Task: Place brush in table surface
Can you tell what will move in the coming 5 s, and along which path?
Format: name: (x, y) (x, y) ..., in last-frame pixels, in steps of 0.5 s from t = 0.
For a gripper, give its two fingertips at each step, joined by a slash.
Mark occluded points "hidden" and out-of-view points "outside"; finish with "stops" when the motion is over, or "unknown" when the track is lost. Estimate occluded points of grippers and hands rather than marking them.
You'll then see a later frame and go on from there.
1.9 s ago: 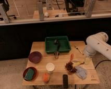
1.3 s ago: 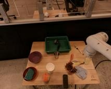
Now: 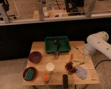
robot's right gripper: (85, 63)/(82, 51) (80, 55)/(74, 44) (75, 47)/(66, 39) (71, 43)/(61, 37) (67, 43)/(57, 39) (66, 44)/(56, 40) (65, 45)/(55, 42) (64, 46)/(55, 43) (63, 47)/(54, 44) (62, 49)/(55, 46) (59, 48)/(56, 47)

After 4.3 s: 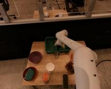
black-handled dish brush: (58, 45) (58, 45) (59, 43) (63, 40) (67, 46) (68, 51) (65, 55) (62, 59) (61, 61) (61, 62) (61, 63)
robot's right gripper: (63, 48)/(54, 46) (60, 49)/(56, 47) (58, 47)/(58, 47) (62, 44)/(62, 44) (67, 47)/(66, 47) (70, 55)/(69, 54) (64, 60)/(63, 60) (61, 62)/(61, 62) (62, 64)/(61, 64) (61, 66)/(60, 66) (60, 67)/(60, 67)

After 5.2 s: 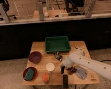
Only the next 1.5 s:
black-handled dish brush: (61, 64) (60, 65) (59, 66) (59, 66)
robot's right gripper: (61, 67)/(60, 67) (60, 68)/(59, 68) (61, 69)/(56, 67) (63, 71)/(53, 66)

